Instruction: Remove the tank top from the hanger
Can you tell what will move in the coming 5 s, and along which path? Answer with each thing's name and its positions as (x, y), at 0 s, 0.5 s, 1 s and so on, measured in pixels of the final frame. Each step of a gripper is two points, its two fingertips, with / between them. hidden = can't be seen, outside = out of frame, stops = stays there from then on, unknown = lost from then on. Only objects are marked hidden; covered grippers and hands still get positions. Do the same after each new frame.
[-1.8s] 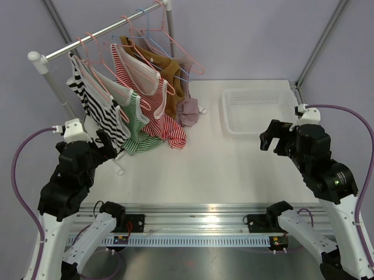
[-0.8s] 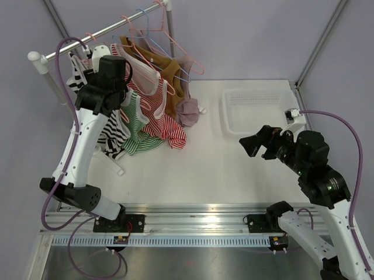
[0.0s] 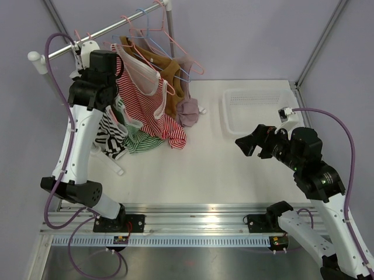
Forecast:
black-and-white striped tank top: (98, 112) (102, 119) (116, 146) (134, 156) (149, 156) (176, 159) (189, 172) (191, 179) (191, 179) (191, 176) (190, 174)
pink hanger: (89, 80) (90, 107) (112, 151) (135, 166) (150, 166) (168, 150) (177, 152) (178, 157) (179, 157) (179, 154) (178, 152)
pink hanger: (108, 78) (109, 78) (110, 74) (111, 73) stops
robot's left gripper: (96, 85)/(96, 85) (99, 109)/(99, 109) (116, 158)/(116, 158) (149, 182)/(149, 182) (163, 176)/(163, 176) (160, 169)/(160, 169) (179, 159)/(179, 159) (180, 165)/(180, 165) (182, 166)/(182, 166) (180, 166)/(180, 166) (175, 166)/(175, 167)
robot's right gripper: (237, 140)/(254, 140) (236, 139)/(254, 138) (219, 142)/(232, 136) (191, 159)/(200, 151) (181, 151)/(193, 146) (206, 144)/(217, 129) (213, 138)/(232, 130) (205, 138)/(221, 133) (210, 130)/(216, 128) (218, 128)/(218, 128) (228, 125)/(228, 125)

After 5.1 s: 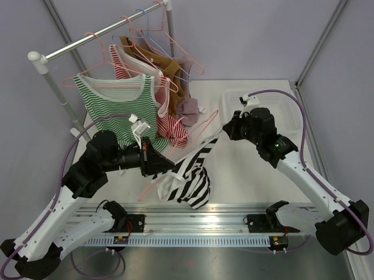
black-and-white striped tank top: (188, 175) (174, 177) (182, 183) (187, 186) (187, 186) (187, 186) (187, 186) (187, 186) (185, 187) (192, 173) (230, 113)
pink hanger: (178, 150) (180, 97) (142, 94) (109, 109) (99, 109) (91, 83) (91, 83) (94, 82) stops
robot's left gripper: (175, 165)/(175, 165) (182, 117)/(182, 117) (170, 85)/(170, 85) (115, 126)/(115, 126) (109, 112)/(109, 112) (102, 83)/(103, 83) (107, 89)/(107, 89) (98, 99)/(111, 84) (81, 114)/(102, 103) (92, 134)/(115, 129) (104, 137)/(126, 136)
robot's right gripper: (225, 127)/(225, 127) (205, 154)/(205, 154) (222, 155)/(223, 155) (208, 148)/(224, 144) (207, 145)/(224, 142) (210, 145)/(227, 142) (205, 147)/(221, 143) (186, 168)/(201, 159) (181, 190)/(195, 177) (192, 173)/(192, 172) (236, 108)/(236, 107)

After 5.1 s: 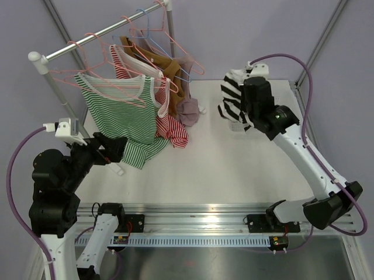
black-and-white striped tank top: (238, 100) (252, 101) (254, 115) stops
green-and-white striped tank top: (124, 118) (124, 118) (124, 118) (124, 118) (125, 118) (127, 115) (126, 111) (128, 113) (141, 140) (156, 166) (160, 166)
pink hanger: (95, 80) (96, 79) (98, 77) (97, 79) (96, 80) (93, 81) (87, 85) (85, 86) (90, 86) (94, 82) (94, 80)
pink hanger: (112, 72) (112, 72) (112, 72) (112, 72) (114, 70) (116, 66) (111, 65) (114, 81) (132, 129) (151, 158) (156, 159)
robot's left gripper: (105, 137)/(126, 136) (111, 123)/(130, 124) (99, 94)/(119, 87) (108, 75)/(129, 65) (118, 74)/(134, 67) (125, 71)/(126, 71) (116, 64)/(116, 64) (119, 82)/(119, 82) (132, 138)/(132, 138) (145, 170)/(145, 170) (150, 165)/(150, 165)
robot's right gripper: (248, 98)/(248, 98) (251, 95)/(266, 93) (241, 96)/(262, 95) (226, 127)/(241, 126) (227, 134)/(241, 132) (226, 135)/(240, 132) (227, 135)/(240, 131) (227, 133)/(240, 128) (220, 131)/(226, 126) (191, 139)/(199, 128) (188, 133)/(190, 131)

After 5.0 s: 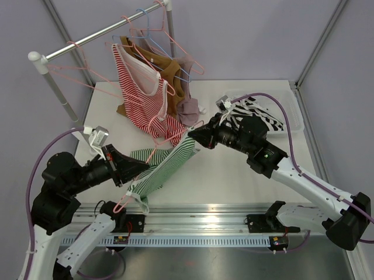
green-and-white striped tank top: (161, 166) (168, 160) (169, 159) (173, 166) (194, 172) (199, 176) stops
pink hanger: (93, 79) (93, 80) (92, 78) (92, 79) (92, 80) (92, 82) (92, 84) (88, 85) (83, 86) (89, 85) (83, 89)
pink hanger: (157, 159) (156, 154) (161, 137) (168, 82) (151, 70) (109, 107) (103, 104) (118, 71) (108, 54) (97, 80) (94, 83)
robot's left gripper: (150, 164)/(150, 164) (148, 162)/(148, 162) (151, 149)/(151, 149) (165, 96)/(165, 96) (153, 83)/(153, 83) (105, 120)/(105, 120) (97, 118)/(97, 118) (130, 70)/(130, 70) (111, 58)/(111, 58) (101, 83)/(101, 83) (94, 91)/(100, 86)
robot's right gripper: (189, 132)/(191, 131) (213, 121)/(213, 121) (205, 125)/(205, 125) (216, 147)/(216, 147) (223, 142)/(223, 142) (199, 140)/(215, 132) (198, 138)/(215, 132) (201, 135)/(217, 129) (201, 138)/(217, 130) (198, 143)/(213, 136) (190, 156)/(206, 149)

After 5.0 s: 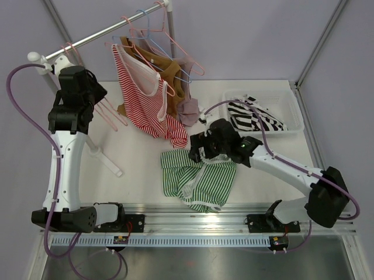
green-and-white striped tank top: (200, 177) (198, 177) (199, 175) (226, 137) (262, 100) (262, 110) stops
pink hanger: (140, 60) (140, 60) (140, 60) (140, 60) (140, 60) (140, 60) (140, 60) (140, 60) (140, 60) (137, 61) (132, 61)
robot's left gripper: (94, 91)/(100, 86) (89, 98)/(109, 84) (86, 120)/(108, 113) (93, 131)/(117, 130) (95, 132)/(119, 132) (92, 131)/(116, 130) (91, 119)/(113, 116) (104, 86)/(124, 78) (126, 70)/(148, 60) (139, 63)/(142, 61) (135, 58)/(135, 58)
robot's right gripper: (190, 156)/(206, 149) (192, 179)/(209, 171) (201, 171)/(201, 171) (236, 110)/(236, 110) (277, 87)/(277, 87) (268, 107)/(268, 107) (263, 101)/(281, 106) (250, 90)/(265, 95) (243, 131)/(254, 126) (241, 141)/(250, 136) (241, 141)/(250, 135)

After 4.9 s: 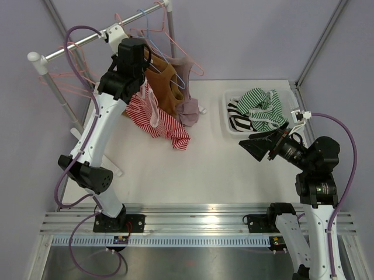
red-and-white striped tank top: (148, 103) (150, 105) (167, 136) (183, 157) (183, 152) (184, 148) (177, 155) (193, 167) (196, 169) stops
pink hanger: (82, 84) (83, 85) (83, 88) (84, 91) (81, 92) (79, 92) (79, 92) (81, 92) stops
pink hanger: (133, 60) (127, 67) (158, 114) (181, 146) (177, 149) (177, 145) (173, 110) (152, 87) (134, 82) (119, 73) (118, 89)
robot's left gripper: (136, 60)/(136, 60) (132, 66)/(133, 66) (157, 111)/(157, 111) (184, 147)/(184, 147) (179, 148)/(179, 148) (179, 152)/(179, 152) (176, 115)/(176, 115) (162, 88)/(163, 88) (142, 83)/(142, 83) (123, 68)/(124, 68) (122, 90)/(122, 90)
robot's right gripper: (241, 141)/(250, 135) (242, 135)/(252, 130) (228, 118)/(232, 118) (193, 127)/(203, 124) (201, 123)/(201, 123) (216, 113)/(216, 113) (200, 141)/(200, 141) (216, 152)/(217, 151) (205, 152)/(220, 145) (205, 150)/(220, 143) (203, 152)/(217, 145)

